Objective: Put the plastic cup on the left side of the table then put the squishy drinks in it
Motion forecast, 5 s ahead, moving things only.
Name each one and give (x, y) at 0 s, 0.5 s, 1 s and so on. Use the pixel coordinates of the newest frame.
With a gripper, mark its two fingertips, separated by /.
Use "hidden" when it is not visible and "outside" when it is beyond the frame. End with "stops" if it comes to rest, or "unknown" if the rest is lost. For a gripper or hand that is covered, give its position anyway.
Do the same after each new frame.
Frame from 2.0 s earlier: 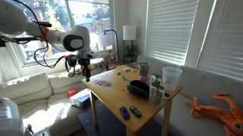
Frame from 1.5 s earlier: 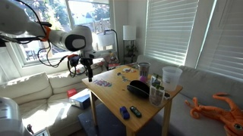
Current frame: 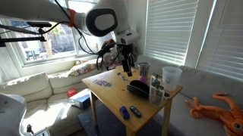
translucent plastic cup: (171, 79) (171, 79) (171, 79) (171, 79) (171, 79) (171, 79) (171, 70) (171, 61) (147, 50) (117, 56) (109, 62)
gripper: (130, 76)/(133, 67) (158, 68)/(157, 59) (170, 67)/(168, 59) (172, 71)/(170, 63) (172, 77)/(171, 70) (172, 78)/(171, 74) (174, 70)/(174, 70) (175, 56)/(175, 55) (150, 43)/(150, 42) (119, 49)/(119, 48) (107, 61)/(107, 61)

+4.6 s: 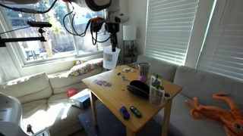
translucent plastic cup: (111, 58) (109, 63) (107, 69) (106, 74) (106, 76) stops
gripper: (115, 52)/(115, 51) (107, 62)/(107, 62) (107, 63)/(107, 63) (110, 67)/(110, 67) (111, 70)/(110, 68) (121, 65)/(117, 59) (125, 67)/(121, 59) (132, 75)/(130, 66) (145, 86)/(148, 77) (154, 88)/(158, 79) (157, 88)/(159, 84)

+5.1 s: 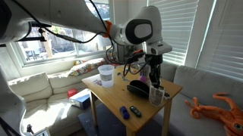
beige squishy drink pouch: (157, 95) (159, 90) (141, 76) (122, 60) (112, 56) (109, 61) (106, 66) (106, 77) stops
gripper: (157, 88)/(158, 85) (158, 83)/(159, 81) (148, 57)/(148, 56) (123, 43)/(123, 42) (109, 48)/(108, 48) (106, 55)/(105, 54) (105, 59)/(105, 58) (107, 61)/(105, 60) (112, 55)/(108, 51) (134, 61)/(132, 55) (145, 70)/(147, 63)

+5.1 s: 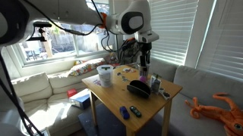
gray squishy drink pouch: (156, 84) (156, 84) (156, 84) (156, 84) (154, 76) (143, 58) (117, 50) (106, 57) (104, 60) (105, 62) (106, 67)
gripper: (146, 71)/(149, 64) (152, 75)/(159, 68) (153, 78)/(159, 73) (155, 78)/(157, 76) (154, 74)/(156, 72) (144, 51)/(145, 50) (116, 42)/(117, 41) (104, 49)/(105, 48) (104, 55)/(104, 54) (106, 55)/(107, 55) (106, 57)/(106, 55)

